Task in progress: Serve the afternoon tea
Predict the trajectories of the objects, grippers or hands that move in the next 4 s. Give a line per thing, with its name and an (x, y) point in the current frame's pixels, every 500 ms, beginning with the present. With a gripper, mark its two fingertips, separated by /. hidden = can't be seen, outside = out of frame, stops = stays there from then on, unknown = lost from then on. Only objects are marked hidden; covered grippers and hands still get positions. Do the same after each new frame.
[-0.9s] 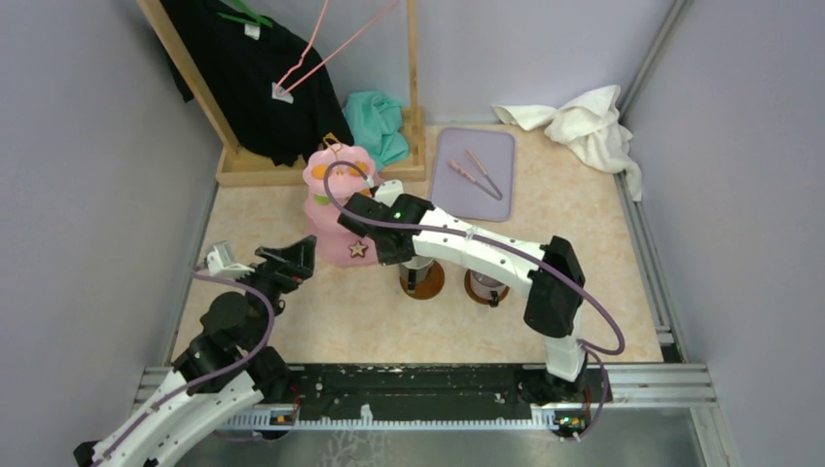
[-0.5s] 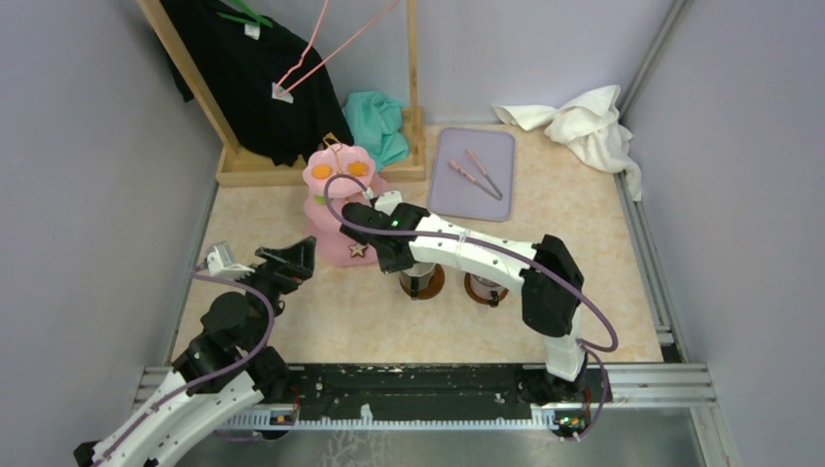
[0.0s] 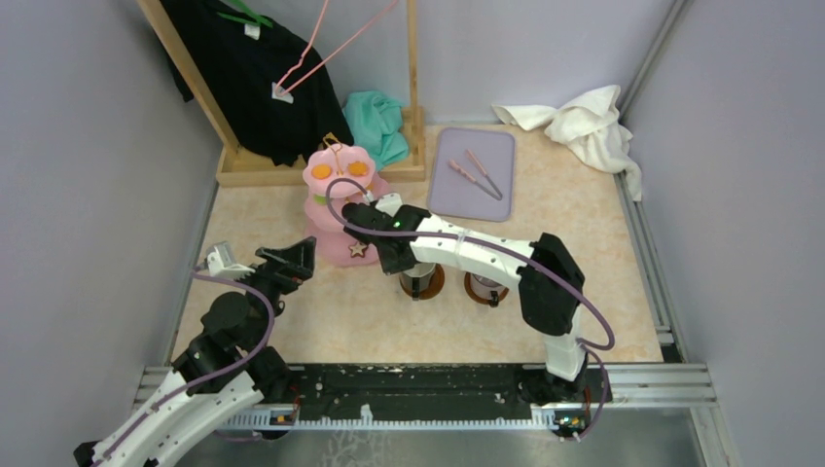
robot's left gripper: (290, 250)/(312, 237) (290, 251)/(312, 237) (291, 251)/(312, 237) (291, 251)/(312, 237) (291, 251)/(313, 237) (293, 246)/(317, 232) (283, 171)/(320, 155) (205, 145)/(237, 120) (221, 213)/(249, 193)
robot's right gripper: (401, 266)/(402, 265) (405, 260)/(406, 260) (405, 262)/(406, 262) (402, 265)/(407, 263) (397, 266)/(409, 263) (393, 252)/(407, 247) (437, 153)/(458, 152) (557, 155)/(580, 163) (559, 181)/(585, 193)

